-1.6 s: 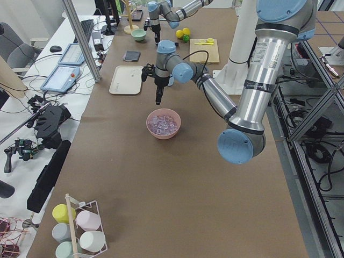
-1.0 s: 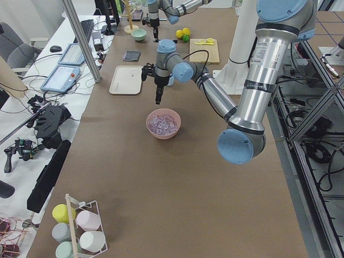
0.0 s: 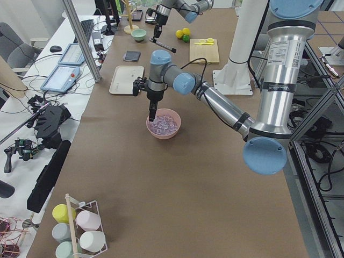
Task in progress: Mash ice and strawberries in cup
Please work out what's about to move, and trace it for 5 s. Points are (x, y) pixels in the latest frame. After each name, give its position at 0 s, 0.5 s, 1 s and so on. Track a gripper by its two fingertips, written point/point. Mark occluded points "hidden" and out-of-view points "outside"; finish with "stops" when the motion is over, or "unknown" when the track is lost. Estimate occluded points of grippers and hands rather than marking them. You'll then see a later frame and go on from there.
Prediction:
metal muddler with black tip: (163, 45) (165, 51) (166, 57) (163, 61) (160, 65) (162, 66) (161, 63) (161, 60) (161, 60) (162, 65) (162, 66)
robot's left gripper: (151, 122)/(153, 109) (155, 135)/(155, 122) (154, 141)/(154, 127) (153, 142)/(153, 129) stops
robot's right gripper: (154, 42)/(154, 41) (157, 46)/(156, 45) (158, 50)/(157, 49) (152, 54)/(151, 53) (154, 57)/(153, 56) (155, 59)/(154, 57) (156, 60)/(155, 59) (155, 53)/(154, 52) (155, 52)/(153, 51) (157, 59)/(156, 57) (157, 62)/(156, 60)

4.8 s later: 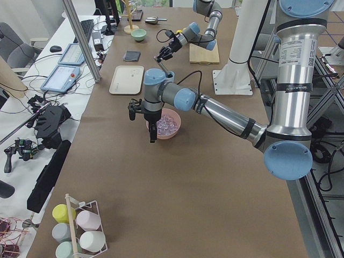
metal muddler with black tip: (163, 68) (160, 62) (156, 56) (156, 51) (159, 46) (161, 42) stops
robot's left gripper: (152, 142)/(151, 129) (152, 142)/(151, 129) (152, 143)/(150, 129) (151, 143)/(150, 130) (149, 138)/(148, 124) (148, 138)/(147, 124) (148, 138)/(147, 124) (148, 137)/(147, 123) stops
robot's right gripper: (157, 61)/(156, 59) (157, 62)/(156, 61) (152, 55)/(151, 54) (146, 40)/(145, 39) (148, 37)/(148, 35) (153, 41)/(153, 39) (152, 43)/(152, 41) (154, 43)/(154, 42) stops

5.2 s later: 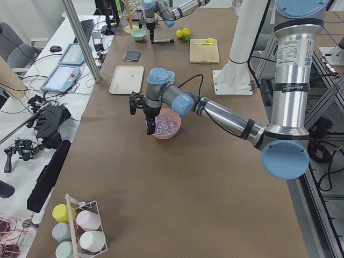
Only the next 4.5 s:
robot's left gripper: (149, 135)/(148, 121) (150, 137)/(150, 123) (143, 157)/(147, 141) (151, 181)/(154, 163) (152, 184)/(155, 165) (153, 186)/(155, 168) stops
robot's right gripper: (154, 43)/(154, 37) (149, 35)/(150, 31) (148, 24)/(148, 20) (160, 15)/(159, 11) (169, 10)/(169, 6) stops

